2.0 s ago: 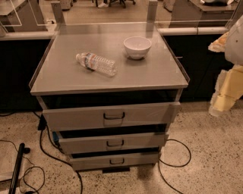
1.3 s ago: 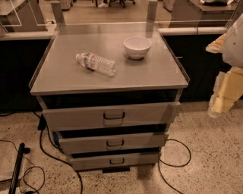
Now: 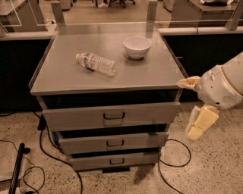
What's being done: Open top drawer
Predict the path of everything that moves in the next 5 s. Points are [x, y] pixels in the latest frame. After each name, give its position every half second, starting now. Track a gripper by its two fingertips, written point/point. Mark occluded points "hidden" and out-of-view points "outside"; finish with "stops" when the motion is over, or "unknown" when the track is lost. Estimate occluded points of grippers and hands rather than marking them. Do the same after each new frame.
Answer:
robot gripper with yellow fingers: [177, 83]/[189, 139] [169, 89]/[180, 144] [162, 95]/[171, 148] [155, 100]/[162, 151] [151, 103]/[154, 151] [148, 102]/[148, 148] [146, 99]/[144, 143] [143, 98]/[141, 139] [143, 97]/[139, 137] [141, 99]/[136, 129] [139, 106]/[136, 123]

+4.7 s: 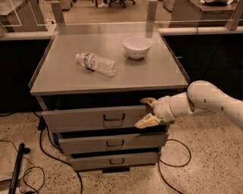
grey top drawer: [111, 114] [111, 119] [111, 121] [111, 122] [112, 122] stops
robot gripper with yellow fingers: [140, 100]/[136, 125] [138, 109]/[136, 121] [137, 112]/[136, 120] [137, 112]/[136, 120] [136, 113]/[136, 116] [145, 128]/[145, 131] [148, 134]/[148, 137] [152, 127]/[150, 142] [164, 106]/[157, 156] [160, 105]/[154, 155] [149, 103]/[145, 150]

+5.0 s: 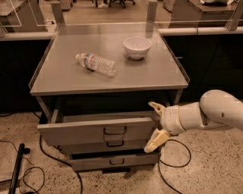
grey top drawer: [111, 124] [111, 124] [111, 124] [111, 126] [111, 128] [111, 129] [111, 129] [111, 130] [110, 134] stops
robot gripper with yellow fingers: [149, 103]/[145, 150] [146, 106]/[145, 153] [143, 111]/[141, 146] [141, 115]/[139, 138] [140, 121]/[139, 139] [141, 119]/[142, 144] [141, 116]/[142, 144] [142, 122]/[142, 140] [146, 133]/[146, 143] stops

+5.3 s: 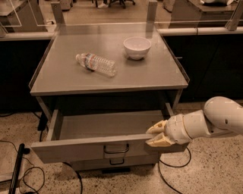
grey top drawer: [110, 134] [110, 134] [110, 136] [111, 137] [110, 138] [110, 138] [110, 138] [110, 138] [110, 141] [110, 144] [110, 144]
robot gripper with yellow fingers: [146, 133]/[146, 142] [146, 133]/[146, 142] [147, 137]/[146, 147] [148, 138]/[148, 148] [150, 140]/[148, 151] [150, 140]/[148, 151] [149, 140]/[149, 150] [150, 135]/[150, 154] [154, 142]/[154, 155] [156, 149]/[155, 160] [157, 152]/[156, 162]

